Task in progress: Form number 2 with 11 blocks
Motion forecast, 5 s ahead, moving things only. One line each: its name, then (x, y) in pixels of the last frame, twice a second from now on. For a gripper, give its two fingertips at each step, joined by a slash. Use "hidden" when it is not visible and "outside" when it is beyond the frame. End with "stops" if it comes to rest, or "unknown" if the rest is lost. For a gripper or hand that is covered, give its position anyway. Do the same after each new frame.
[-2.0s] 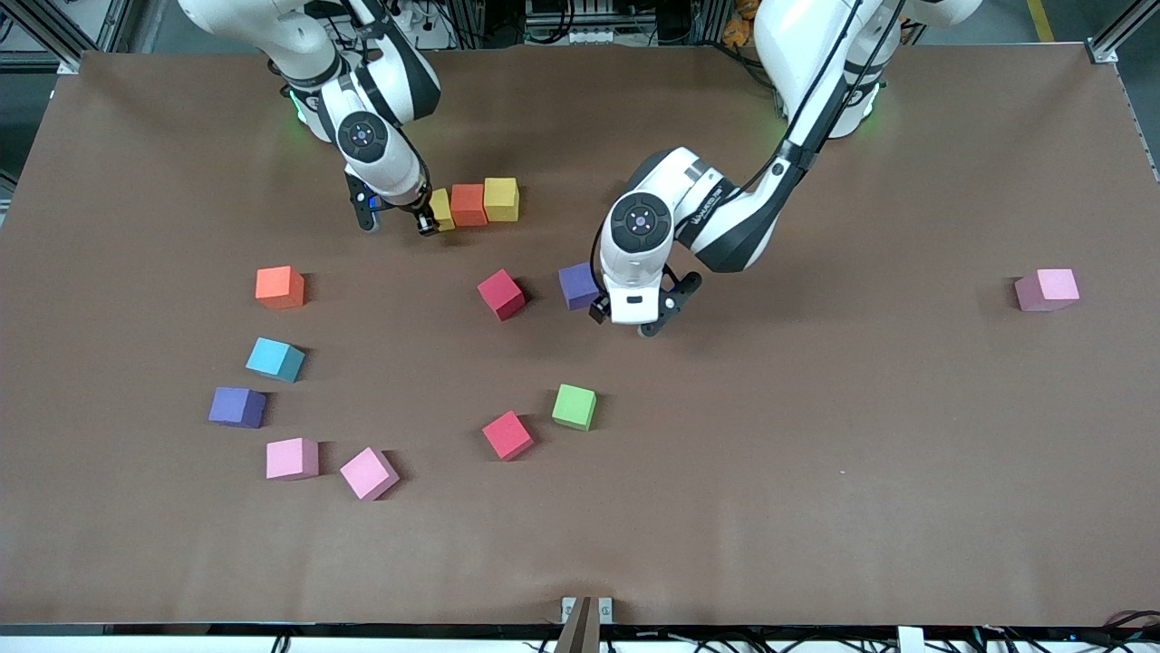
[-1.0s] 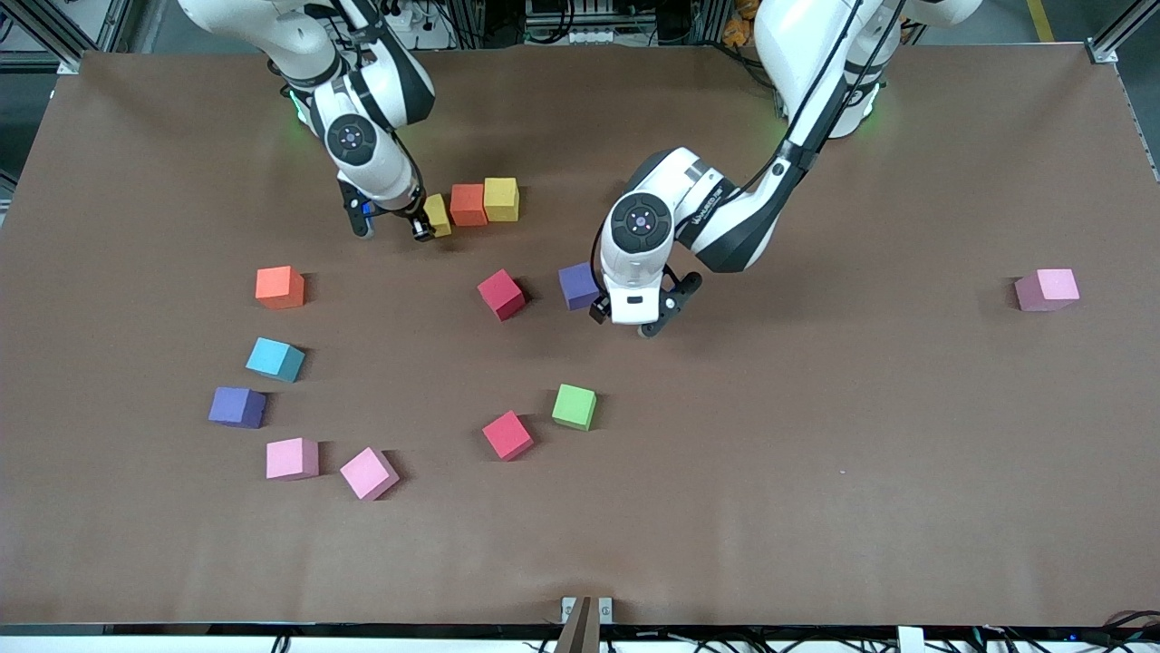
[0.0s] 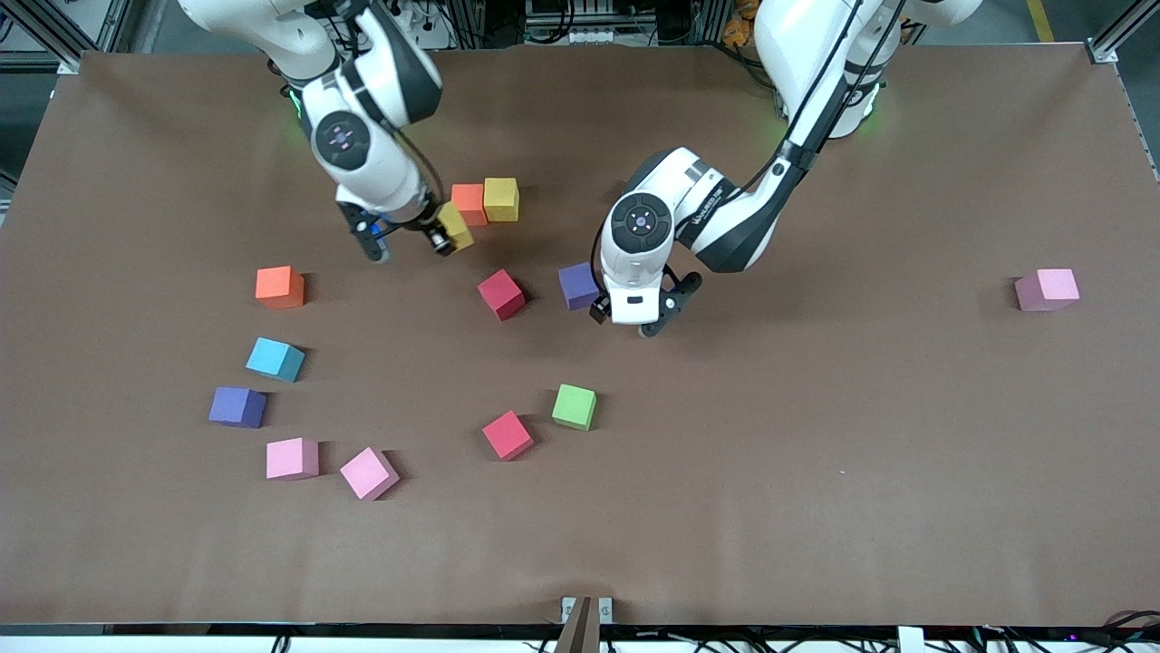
yellow block: (449, 227) (509, 206) (534, 193) (538, 188) (540, 190) (542, 187) (539, 190) (535, 193) stops
robot's right gripper: (437, 221)/(452, 245) (495, 194)/(513, 216) (519, 189)/(530, 214) (529, 177)/(537, 203) (533, 180)/(539, 205) (535, 178)/(540, 203) (529, 180)/(534, 205) stops

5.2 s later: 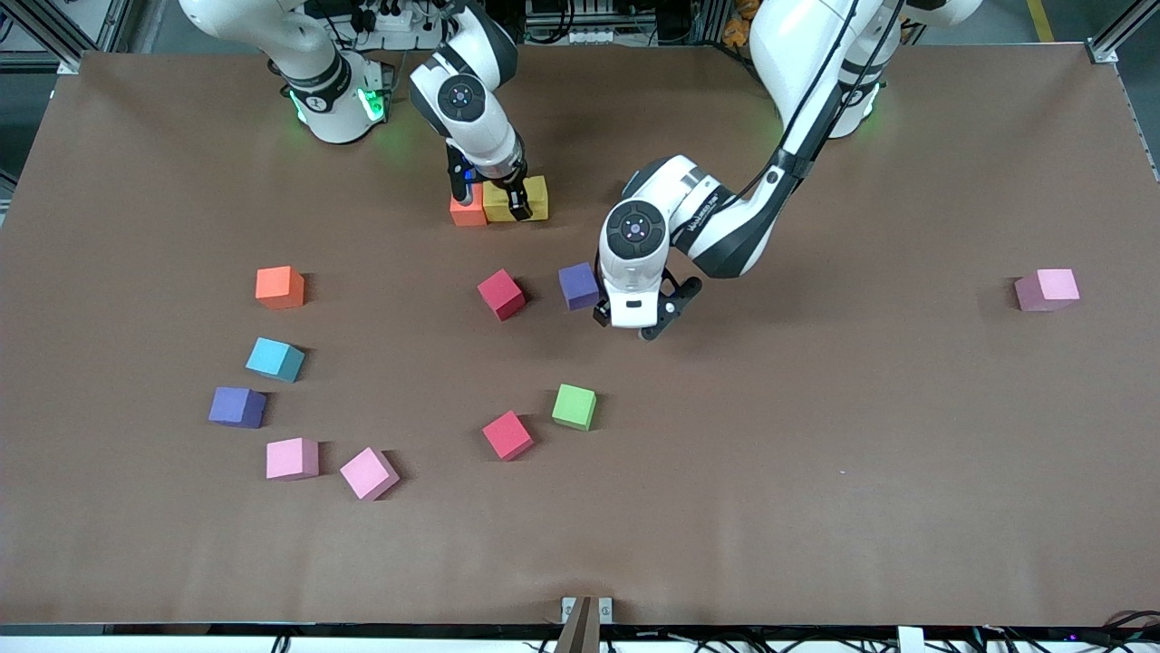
robot's left gripper: (612, 314)/(644, 279) (612, 314)/(645, 279) (612, 314)/(645, 279) (612, 314)/(645, 279) (604, 319)/(638, 284) (590, 322)/(624, 288) (580, 321)/(615, 288) (576, 318)/(614, 288) (561, 300)/(603, 277) (543, 273)/(585, 255) (546, 273)/(590, 260)
robot's right gripper: (522, 181)/(527, 213) (519, 175)/(526, 214) (520, 175)/(527, 214) (521, 175)/(528, 214) (520, 179)/(528, 218) (520, 186)/(527, 225) (521, 181)/(529, 220) (510, 178)/(521, 217) (466, 218)/(481, 257) (378, 268)/(400, 305) (287, 288)/(324, 317)

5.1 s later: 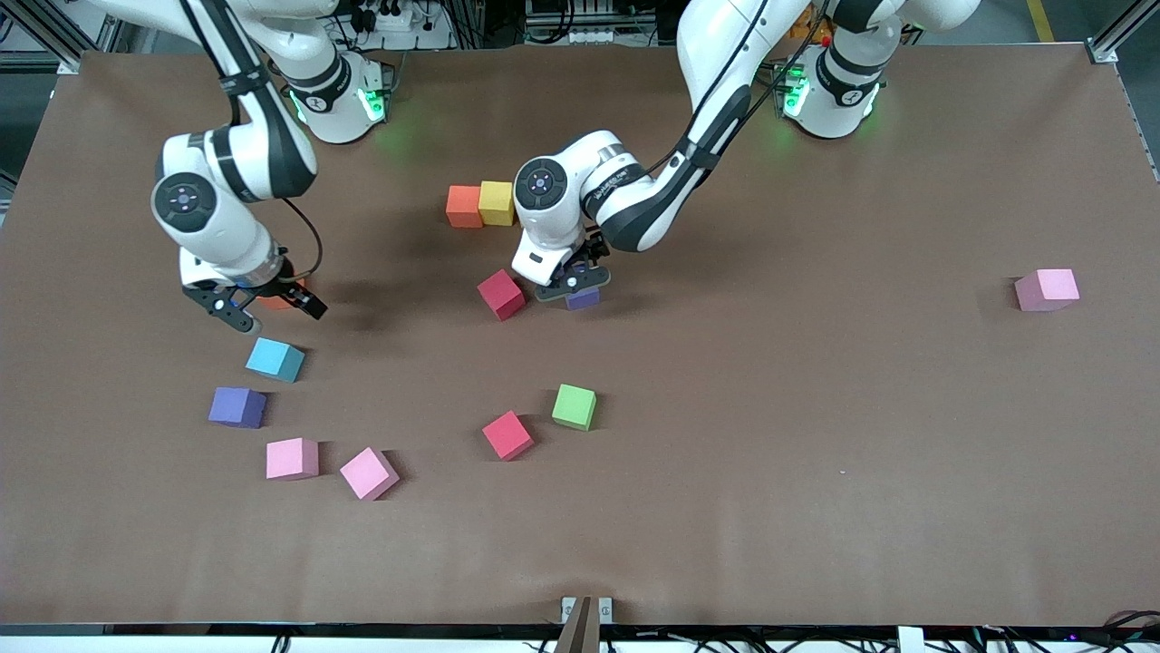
purple block: (578, 285) (578, 285) (578, 285) (578, 285) (579, 285) (580, 285) hidden hidden (589, 212) (586, 211) (581, 203)
orange block: (279, 287) (279, 287) (279, 287) (279, 287) (279, 287) (279, 287) (279, 291) (288, 298) (305, 305) (315, 312) (329, 318)
robot's left gripper: (547, 273)/(591, 260) (555, 273)/(599, 261) (558, 284)/(602, 272) (559, 283)/(603, 271) (564, 283)/(599, 274) (572, 285)/(595, 274) (575, 249)/(590, 227) (572, 233)/(581, 208) (579, 223)/(583, 197) (581, 219)/(582, 194) (576, 211)/(576, 187)
robot's right gripper: (278, 288)/(317, 314) (213, 291)/(262, 296) (245, 288)/(292, 287) (255, 291)/(301, 288) (257, 289)/(303, 285) (259, 288)/(292, 284) (265, 290)/(292, 287) (272, 297)/(299, 294) (289, 303)/(316, 301) (298, 309)/(325, 308) (314, 312)/(342, 312)

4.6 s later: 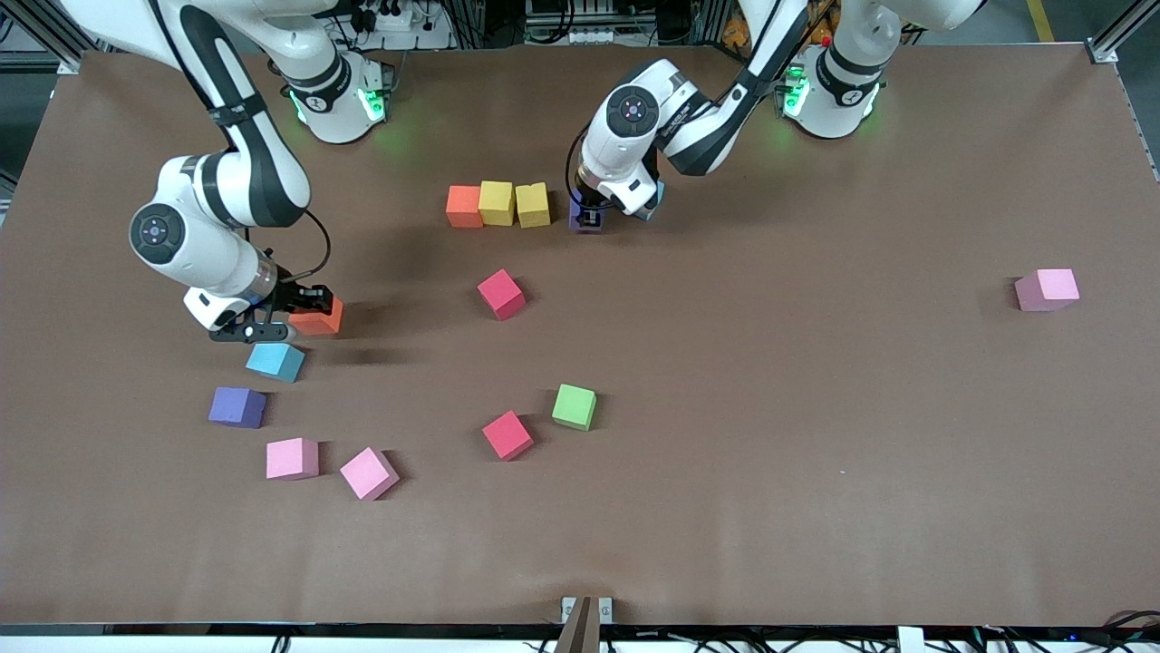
purple block: (585, 210) (580, 201) (573, 200) (567, 202) (563, 204) (559, 206) (559, 207) (561, 208) (570, 215) (580, 221) (578, 224)
orange block: (317, 314) (332, 319) (330, 319) (330, 319) (332, 322) (336, 325) (344, 327) stops
robot's left gripper: (581, 219)/(581, 194) (575, 209)/(574, 186) (570, 208)/(570, 184) (561, 212)/(560, 189) (556, 216)/(555, 193) (553, 219)/(552, 195) (552, 219)/(551, 196) (554, 218)/(554, 195) (563, 221)/(568, 198) (567, 224)/(580, 203) (559, 220)/(581, 207)
robot's right gripper: (300, 310)/(328, 310) (316, 312)/(344, 313) (315, 314)/(343, 315) (316, 314)/(344, 315) (315, 317)/(343, 318) (317, 320)/(346, 321) (327, 321)/(356, 321) stops

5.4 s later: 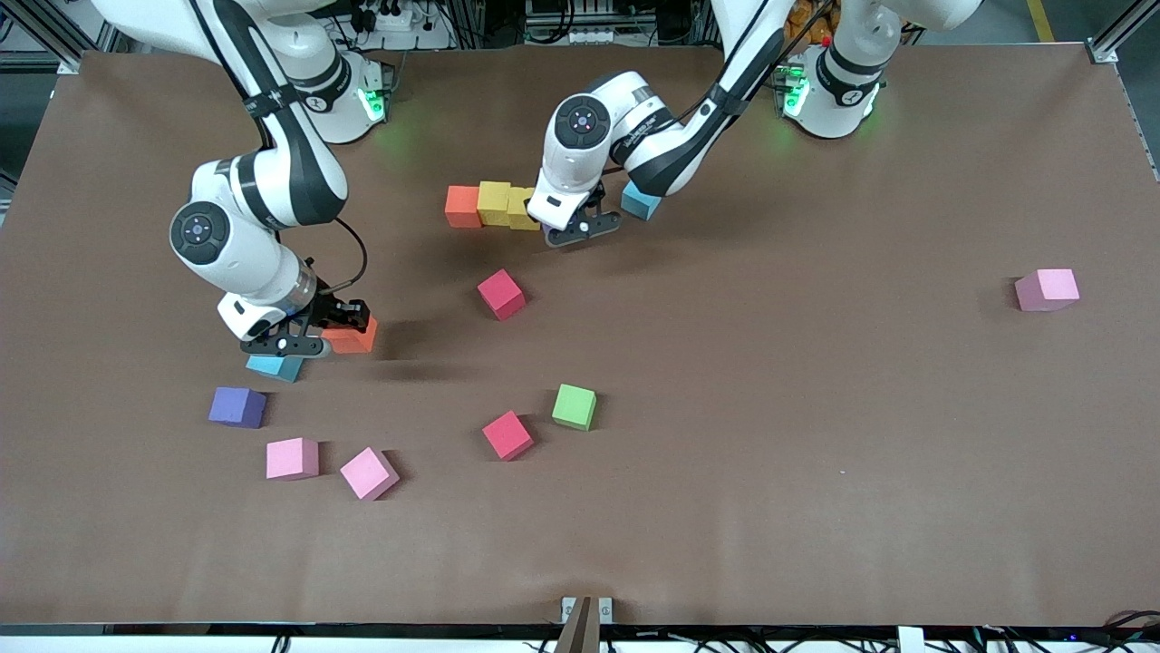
purple block: (571, 221) (561, 232) (538, 229) (540, 233) (536, 231) (535, 234) stops
robot's left gripper: (547, 219)/(572, 212) (532, 231)/(557, 226) (522, 218)/(547, 216) (524, 226)/(550, 223) (519, 218)/(544, 216) (520, 225)/(545, 223) (514, 223)/(539, 222) (514, 225)/(539, 223) (513, 228)/(538, 226) (512, 229)/(537, 227) (502, 228)/(546, 225)

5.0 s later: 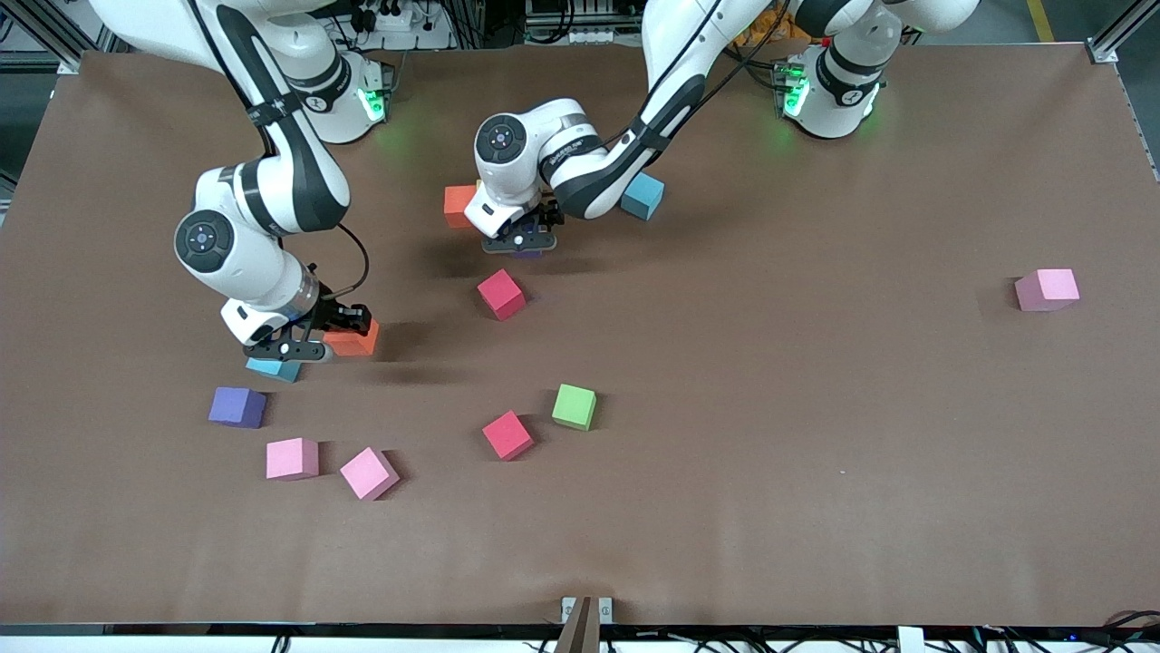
orange block: (352, 337) (352, 343) (356, 348) (399, 343) (369, 349) (341, 353) stops
red block: (500, 294) (500, 294) (500, 294) (500, 294) (500, 294) (500, 294) (500, 294) (500, 294) (498, 292) (506, 292) (535, 299)
robot's left gripper: (503, 228)/(546, 225) (497, 230)/(541, 228) (499, 263)/(548, 257) (492, 270)/(539, 283) (494, 265)/(530, 292) (492, 261)/(524, 290) (487, 265)/(519, 294) (485, 267)/(517, 297) (489, 279)/(511, 300) (495, 281)/(520, 296) (526, 296)/(556, 302)
robot's right gripper: (335, 330)/(364, 331) (334, 339)/(363, 340) (337, 343)/(366, 344) (390, 335)/(419, 335) (358, 341)/(388, 340) (323, 349)/(352, 347) stops

